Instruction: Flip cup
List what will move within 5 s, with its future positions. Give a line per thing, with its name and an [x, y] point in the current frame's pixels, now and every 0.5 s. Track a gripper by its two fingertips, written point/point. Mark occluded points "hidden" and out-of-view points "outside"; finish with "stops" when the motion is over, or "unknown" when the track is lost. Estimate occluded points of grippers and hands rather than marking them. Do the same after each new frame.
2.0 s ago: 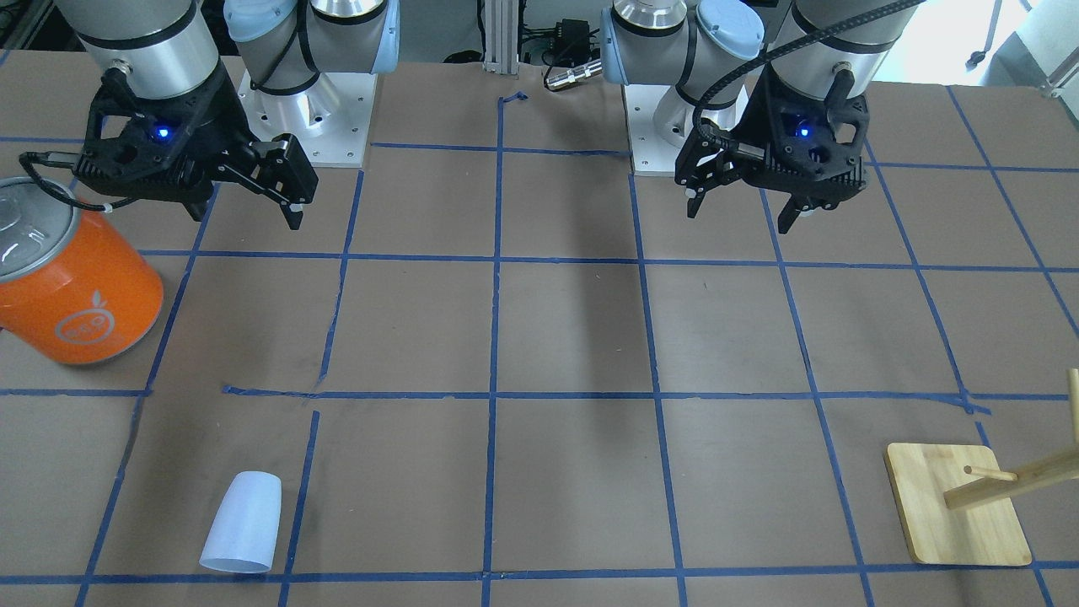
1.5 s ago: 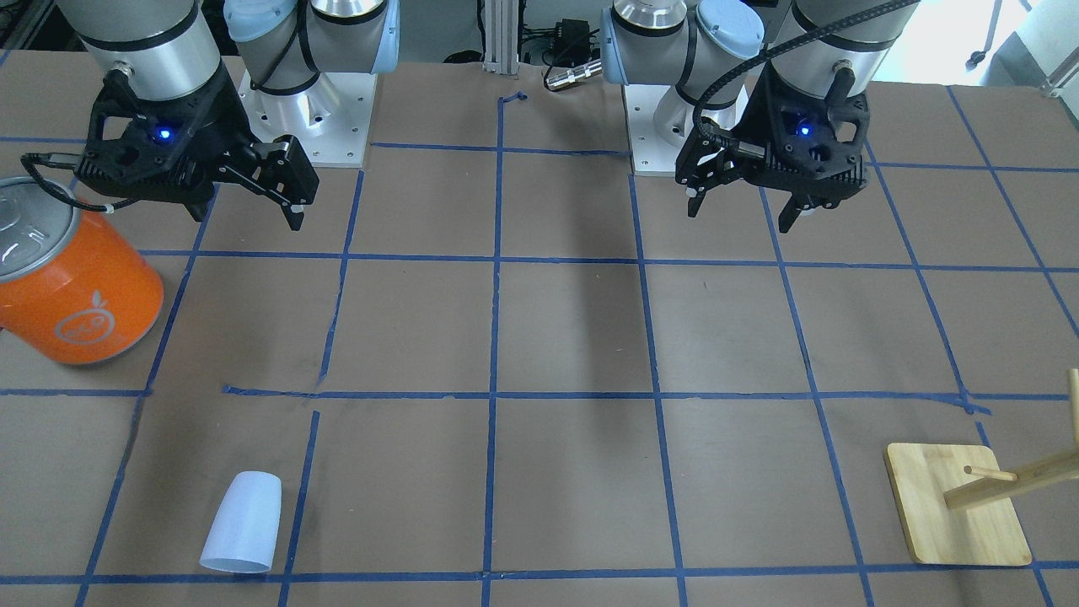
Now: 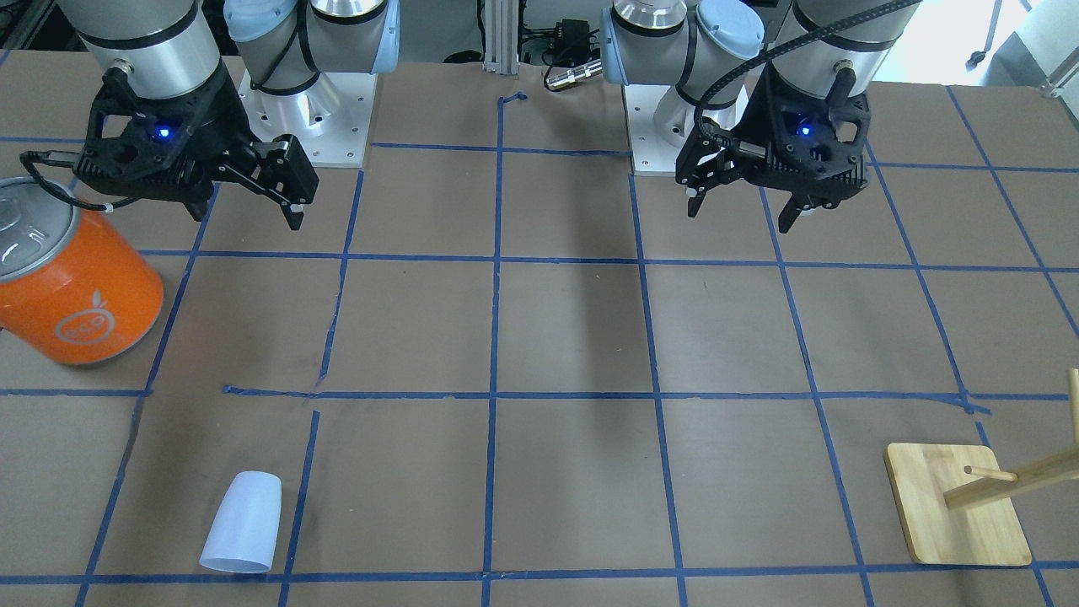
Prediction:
pale blue plastic cup: [243, 523] [243, 523] [243, 523] [243, 523] [243, 523] [246, 526] [250, 530] [253, 533] [252, 535] [275, 534] [364, 524]
robot's right gripper: [296, 224]/[208, 216] [295, 234]/[208, 226] [292, 261]/[208, 252] [270, 318]/[189, 307] [271, 424]/[193, 414] [287, 477]/[216, 467] [297, 510]/[230, 500] [298, 516]/[232, 506] [291, 536]/[227, 527] [286, 545]/[229, 539] [358, 516]/[296, 538]

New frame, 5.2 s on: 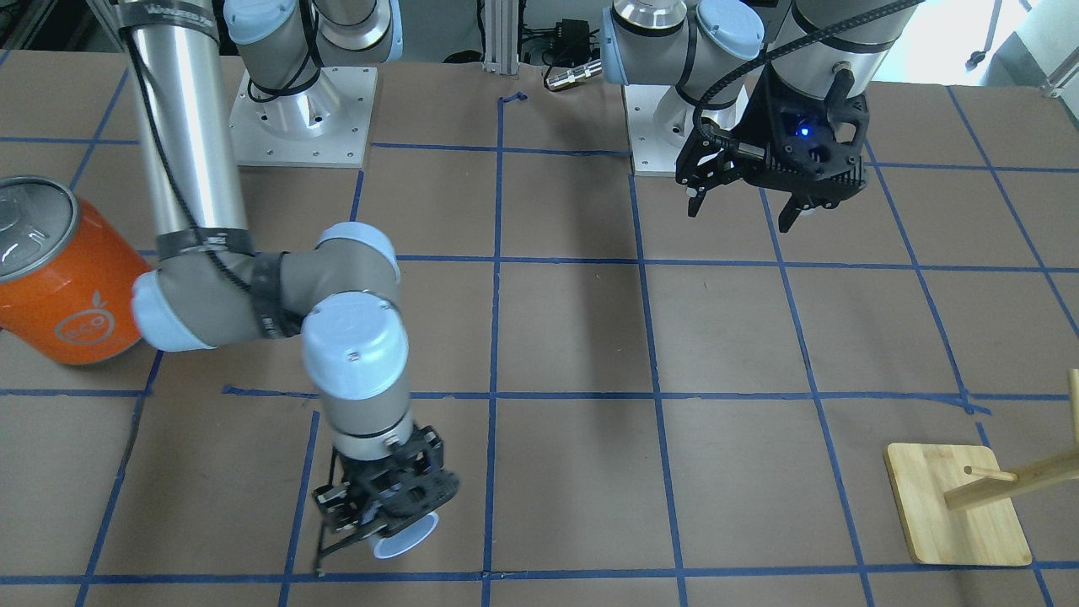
pale blue plastic cup: [396, 521] [453, 486] [510, 451] [554, 424] stops
robot's left gripper: [776, 227]/[694, 214] [775, 229]/[693, 215] [775, 230]/[693, 216] [774, 230]/[692, 216] [774, 229]/[693, 215] [774, 229]/[692, 215] [773, 229]/[692, 216] [772, 232]/[691, 218] [773, 232]/[691, 218] [772, 233]/[691, 220] [756, 280]/[679, 266]
robot's right gripper: [412, 492]/[358, 525] [504, 444]/[483, 491] [527, 422]/[532, 470] [551, 406]/[564, 450] [557, 404]/[570, 447] [556, 400]/[571, 449] [557, 397]/[573, 450] [560, 388]/[564, 444] [481, 383]/[435, 437] [402, 353]/[319, 374] [277, 291]/[185, 287]

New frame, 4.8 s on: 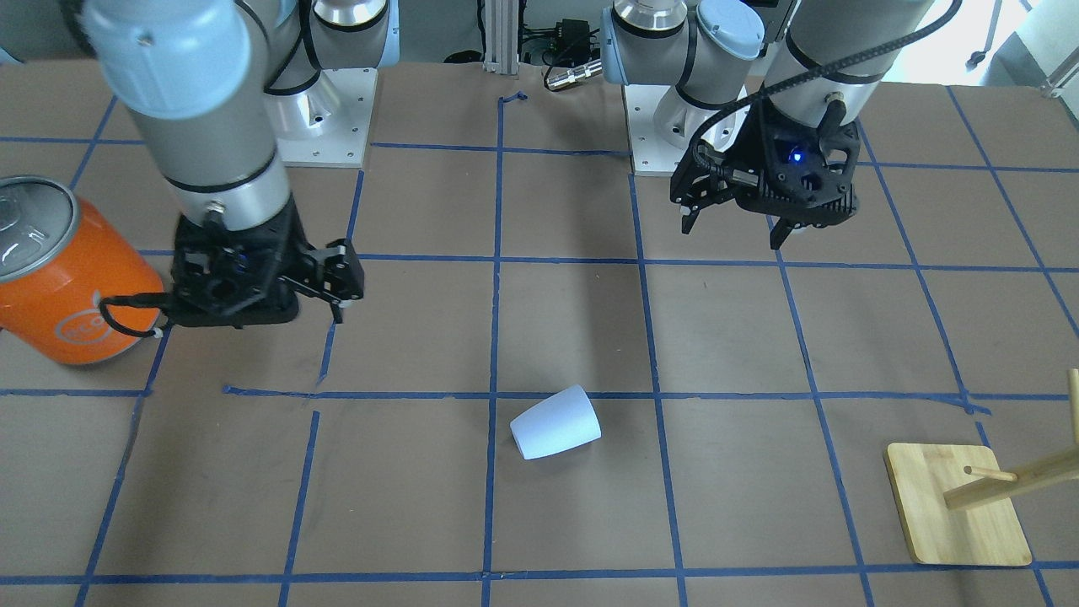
pale blue plastic cup: [555, 423] [555, 423] [555, 423] [555, 423] [579, 432] [631, 451] [684, 470] [727, 473] [767, 469] [784, 467] [784, 467]
robot's left gripper: [767, 245]/[687, 232] [736, 342]/[665, 330] [657, 399]/[600, 393] [603, 414]/[558, 409] [572, 418]/[555, 415] [559, 421]/[557, 421] [642, 456]/[639, 456] [743, 461]/[739, 461] [774, 464]/[771, 464] [779, 461]/[757, 460] [824, 416]/[748, 412]
robot's right gripper: [335, 316]/[245, 320] [249, 286]/[157, 276] [251, 286]/[161, 273] [279, 273]/[192, 267] [281, 260]/[195, 253] [255, 238]/[167, 223] [267, 234]/[181, 222] [265, 232]/[179, 218] [247, 232]/[159, 215] stops

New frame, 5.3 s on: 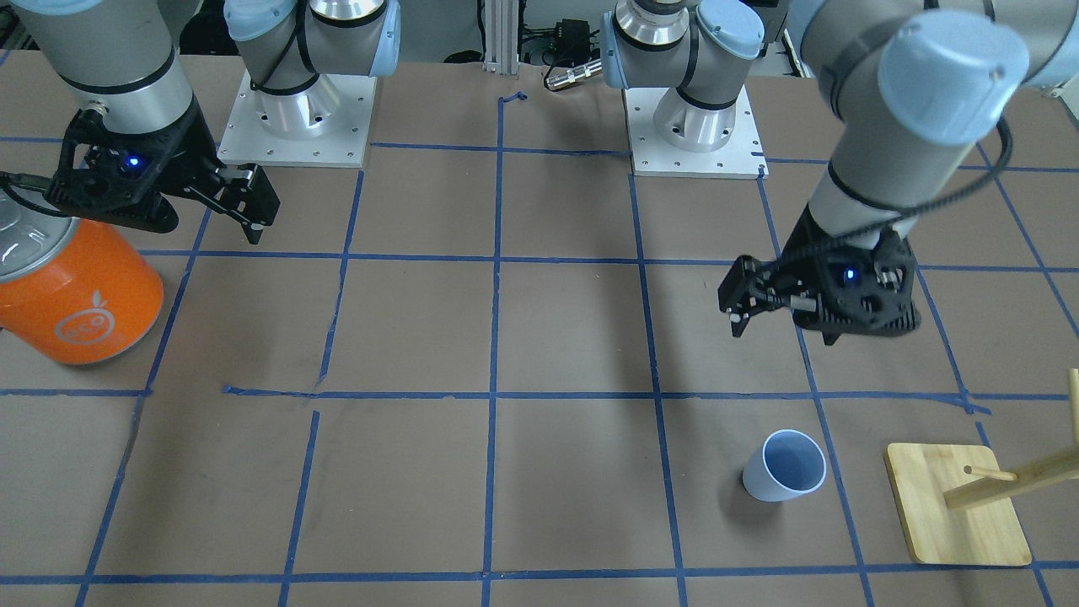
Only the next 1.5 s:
robot's left gripper: [820, 340]/[737, 333] [799, 238]/[712, 228] [780, 194]/[695, 186] [780, 185]/[695, 178]

